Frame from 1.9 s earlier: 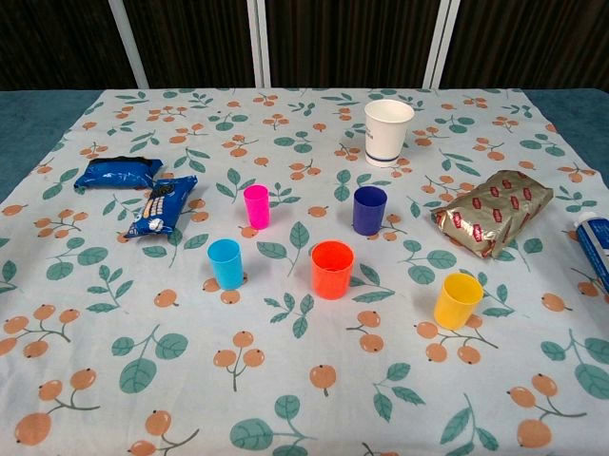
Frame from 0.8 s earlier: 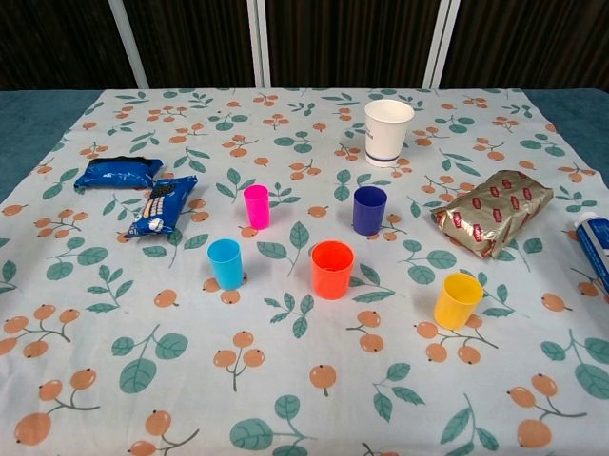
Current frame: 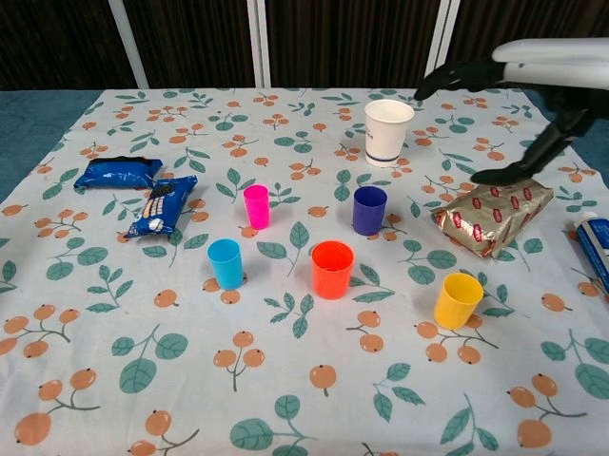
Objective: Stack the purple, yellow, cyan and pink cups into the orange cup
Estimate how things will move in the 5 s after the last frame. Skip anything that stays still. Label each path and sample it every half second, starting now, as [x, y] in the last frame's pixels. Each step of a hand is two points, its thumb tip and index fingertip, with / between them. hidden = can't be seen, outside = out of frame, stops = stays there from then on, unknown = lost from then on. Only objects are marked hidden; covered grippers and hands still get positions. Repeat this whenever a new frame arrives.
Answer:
purple cup: [369, 210] [369, 210] [369, 210] [369, 210] [370, 210] [368, 209] [362, 201] [350, 207] [334, 229] [331, 233] [332, 262]
right robot hand: [472, 178]/[416, 98] [361, 210]/[327, 161] [352, 206]/[327, 166] [365, 213]/[343, 181] [375, 216]/[356, 190] [375, 213]/[360, 188] [371, 206]/[353, 179] [363, 213]/[339, 180] [346, 237]/[322, 201] [341, 240]/[320, 207] [352, 259]/[312, 203]

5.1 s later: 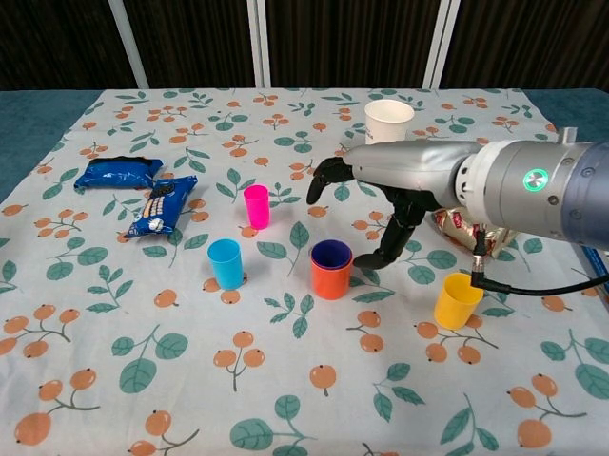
yellow cup: [458, 300] [458, 300] [458, 300] [458, 300] [458, 298] [459, 297] [410, 248] [352, 235] [338, 236] [337, 247] [336, 261]
right robot hand: [354, 262]/[310, 202] [424, 264]/[373, 203] [461, 295]/[413, 241] [469, 309]/[433, 269] [468, 305]/[443, 274] [470, 305]/[446, 274] [420, 253]/[395, 222] [358, 238]/[336, 209] [342, 239]/[321, 210] [346, 248]/[320, 216] [385, 243]/[343, 180]

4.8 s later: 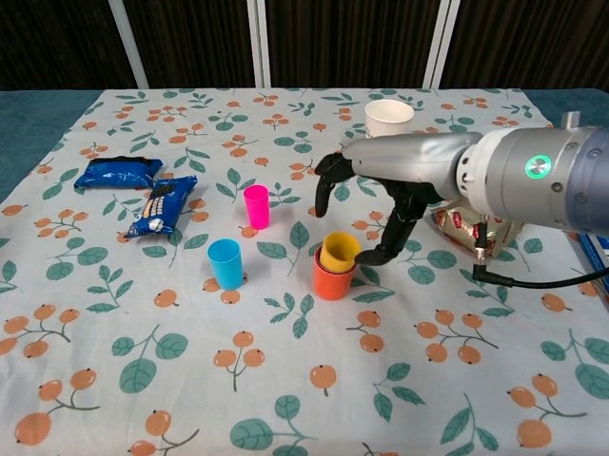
cyan cup: [226, 264] [226, 264] [226, 264] [226, 264] [226, 264] [226, 264] [226, 264] [226, 264] [225, 265] [226, 264] [263, 234]
right robot hand: [356, 258]/[320, 216] [442, 211]/[390, 110] outside outside outside outside outside outside outside outside outside
left robot hand: outside outside outside [26, 195]/[85, 105] [148, 238]/[210, 161] [200, 262]/[246, 207] [202, 265]/[238, 223] [207, 272]/[238, 237] [210, 271]/[234, 242] [212, 268]/[234, 242] [248, 240]/[270, 212]

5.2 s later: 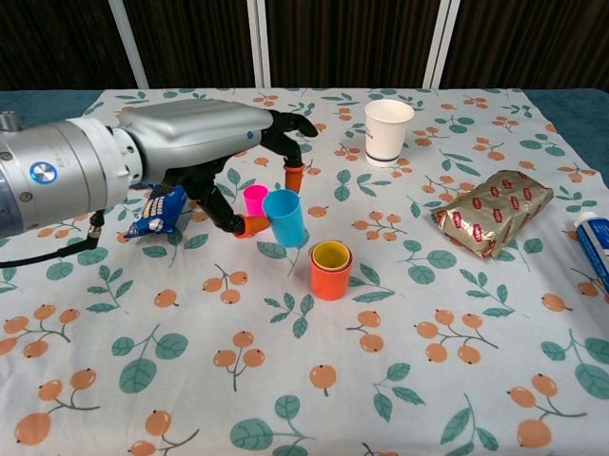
cyan cup: [285, 218] [326, 226] [328, 243] [330, 261] stops
left robot hand: [268, 223]/[291, 194] [310, 230]/[334, 202] [309, 246]/[335, 213] [264, 241]/[324, 162] [214, 186]/[251, 136] [229, 212]/[260, 170] [243, 209]/[265, 181] [249, 212]/[268, 190] [250, 212]/[266, 192] [250, 209]/[264, 190] [250, 206]/[263, 187]

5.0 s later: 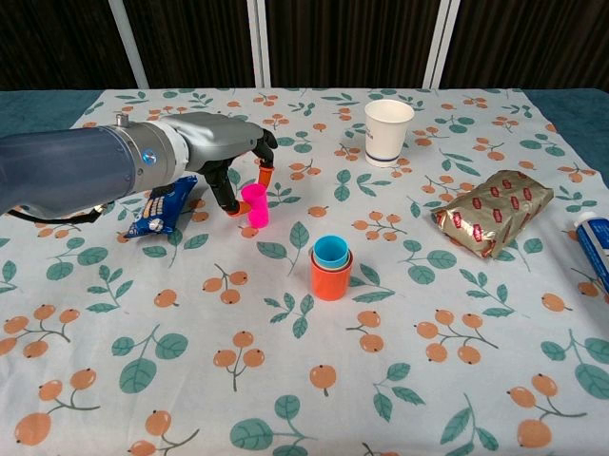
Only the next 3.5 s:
pink cup: [255, 205] [269, 193] [327, 182] [344, 209] [334, 225] [332, 243] [330, 260] [330, 263]
left robot hand: [249, 207]/[263, 188] [263, 195]/[275, 176] [318, 182]/[335, 162] [333, 210]/[353, 188] [324, 226]/[344, 204] [321, 245]/[347, 214] [306, 262]/[366, 189] [173, 195]/[220, 92]

